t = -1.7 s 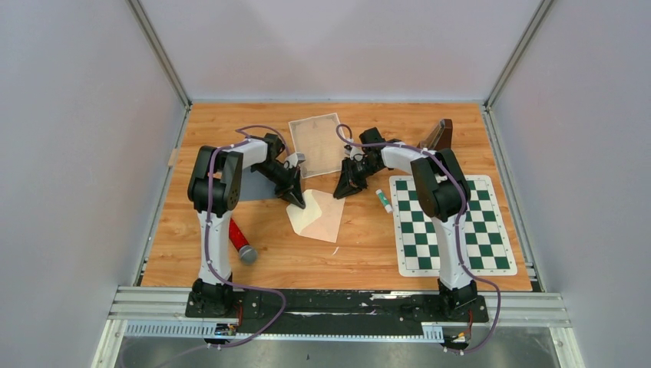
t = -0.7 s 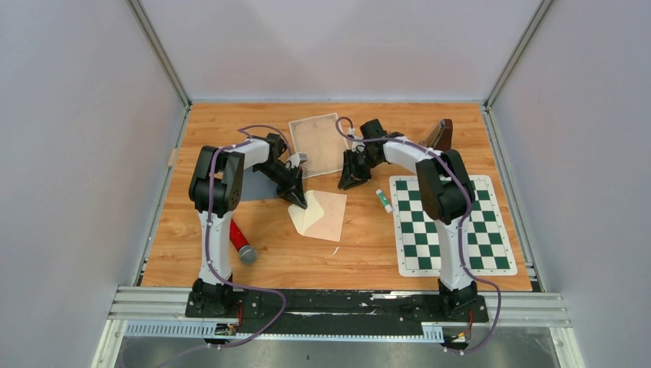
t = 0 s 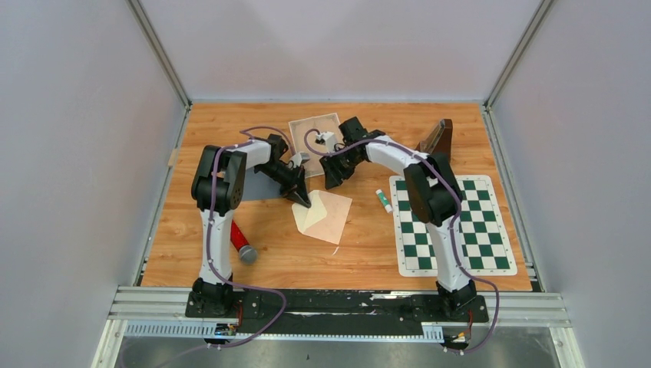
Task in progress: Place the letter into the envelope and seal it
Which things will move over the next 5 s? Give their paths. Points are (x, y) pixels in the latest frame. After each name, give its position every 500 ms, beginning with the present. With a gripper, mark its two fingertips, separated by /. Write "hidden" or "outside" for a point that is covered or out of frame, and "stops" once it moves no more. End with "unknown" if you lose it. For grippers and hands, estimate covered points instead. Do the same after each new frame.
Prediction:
pink envelope with cream flap: (322, 216) (321, 212) (320, 210) (318, 209) (319, 208) (335, 207) (341, 204) (344, 200) (342, 197) stops
robot's left gripper: (311, 206)/(311, 206) (312, 205)/(312, 205) (295, 186)/(300, 184) (284, 190)/(292, 189) (295, 192)/(295, 192) (328, 177)/(328, 177) (342, 173)/(342, 173) stops
robot's right gripper: (327, 189)/(333, 183) (325, 190)/(330, 183) (343, 183)/(349, 175) (348, 176)/(355, 169) (349, 177)/(356, 170) (341, 188)/(337, 172) (353, 214)/(346, 199) (347, 199)/(342, 183) (350, 202)/(345, 186) (354, 202)/(352, 187) (364, 168)/(371, 153)

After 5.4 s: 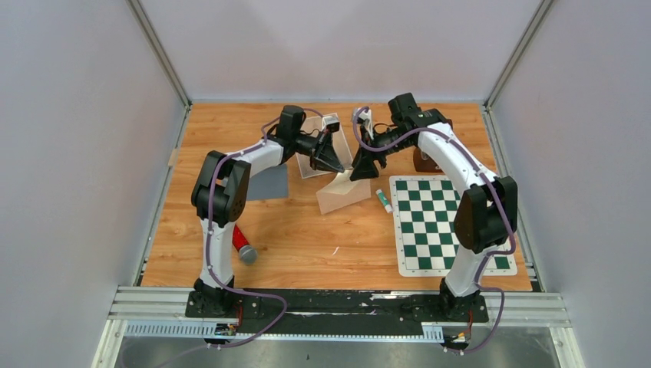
pink envelope with cream flap: (344, 192) (344, 195) (344, 193) (347, 195) (353, 187) (341, 173) (338, 169) (336, 170) (338, 170) stops
robot's left gripper: (345, 171)/(345, 171) (345, 170)/(345, 170) (345, 171)/(345, 171) (345, 170)/(345, 170) (306, 111)/(320, 111) (308, 154)/(313, 185) (323, 153)/(324, 181) (328, 151)/(328, 178) (329, 154)/(328, 179) (335, 157)/(334, 181) (337, 157)/(336, 183)
robot's right gripper: (350, 179)/(351, 167) (346, 182)/(346, 176) (344, 184)/(344, 180) (343, 183)/(343, 183) (354, 171)/(354, 171) (343, 152)/(343, 152) (334, 151)/(334, 151) stops

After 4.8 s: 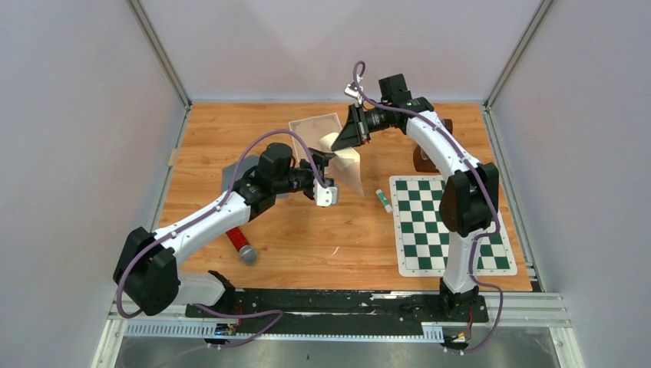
pink envelope with cream flap: (342, 165) (336, 167) (336, 161) (335, 158) (335, 158) (334, 161) (342, 184) (341, 207) (341, 212) stops
robot's left gripper: (335, 157)/(334, 182) (343, 155)/(341, 183) (348, 158)/(345, 183) (350, 158)/(346, 183) (331, 142)/(333, 171) (301, 158)/(307, 186) (278, 148)/(296, 171) (269, 170)/(290, 177) (280, 143)/(300, 140) (281, 137)/(297, 128) (280, 125)/(297, 116)
robot's right gripper: (331, 149)/(332, 149) (331, 148)/(331, 149) (330, 147)/(331, 147) (331, 146)/(331, 146) (334, 142)/(335, 142) (336, 143)/(336, 143) (343, 168)/(343, 168) (345, 188)/(346, 187) (350, 143)/(366, 139) (339, 123)/(340, 124) (320, 131)/(321, 131)

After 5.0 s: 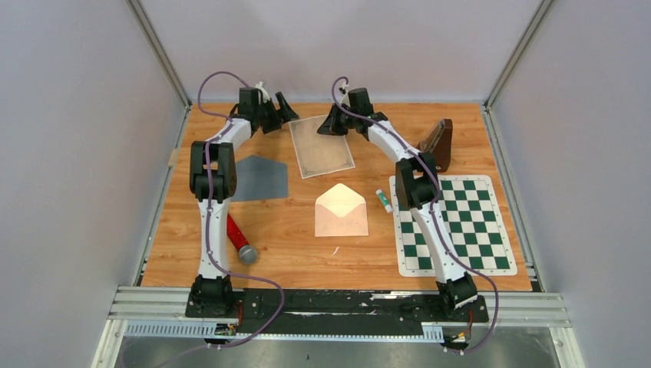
beige letter sheet: (320, 145) (320, 148) (318, 148) (317, 149) (320, 151) (321, 152) (321, 153) (322, 152) (328, 151) stops
robot's left gripper: (280, 125)/(297, 116) (281, 123)/(296, 113) (292, 125)/(304, 116) (296, 133)/(306, 123) (285, 149)/(298, 138) (286, 152)/(299, 139) (291, 153)/(301, 139) (291, 166)/(304, 153) (299, 171)/(312, 158) (303, 170)/(315, 156) (309, 169)/(321, 156)
robot's right gripper: (320, 131)/(321, 131) (320, 142)/(321, 143) (320, 145)/(320, 145) (319, 146)/(320, 146) (319, 147)/(320, 147) (319, 148)/(320, 148) (319, 148)/(320, 148) (322, 145)/(323, 146) (328, 128)/(340, 137) (363, 140)/(380, 150) (349, 157)/(359, 168)

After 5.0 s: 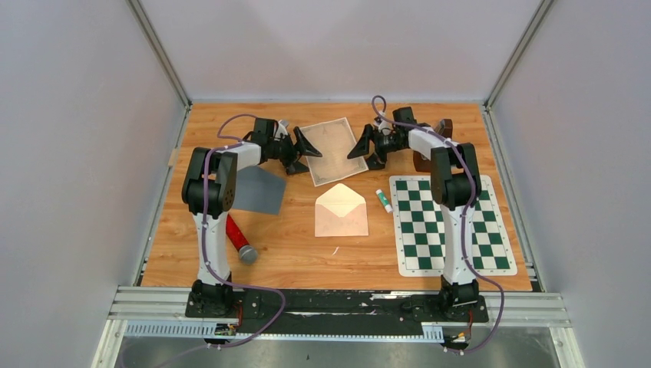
beige letter sheet: (333, 151) (332, 149) (352, 122) (347, 125) (344, 128) (341, 130) (336, 133) (332, 136) (341, 146) (343, 152) (339, 141)
robot's left gripper: (309, 169)/(321, 156) (308, 169)/(320, 156) (280, 137)/(295, 130) (287, 92)/(302, 113) (311, 115)/(316, 147) (306, 112)/(313, 137) (310, 130)/(311, 133) (309, 121)/(309, 121) (318, 120)/(318, 120) (328, 133)/(328, 133) (327, 130)/(328, 134)
robot's right gripper: (350, 156)/(360, 167) (352, 158)/(352, 159) (356, 133)/(356, 133) (369, 153)/(369, 152) (368, 143)/(368, 142) (356, 142)/(356, 141) (354, 137)/(354, 136) (359, 121)/(368, 108) (362, 139)/(365, 118) (350, 145)/(349, 124) (347, 139)/(347, 132)

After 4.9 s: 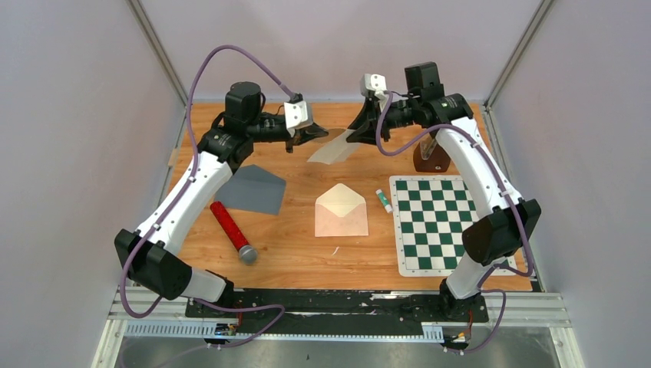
beige letter sheet: (337, 144) (347, 129) (357, 116) (357, 118) (354, 111) (353, 106) (345, 109) (341, 132) (340, 153) (338, 150) (337, 140)
robot's left gripper: (328, 133)/(328, 133) (283, 80)/(300, 99) (312, 118)/(324, 144) (346, 119)/(351, 143) (347, 111)/(351, 124) (350, 114)/(350, 114) (344, 116)/(344, 116) (334, 131)/(334, 131) (334, 148)/(334, 148) (331, 147)/(331, 147) (320, 133)/(325, 147)
robot's right gripper: (347, 140)/(346, 132) (355, 120)/(355, 119) (366, 101)/(367, 102) (367, 101)/(367, 102) (366, 104)/(367, 105) (366, 104)/(366, 107) (399, 91)/(403, 102) (365, 139)/(370, 110) (349, 143)/(351, 129) (350, 144)/(351, 136) (349, 135)/(349, 134)

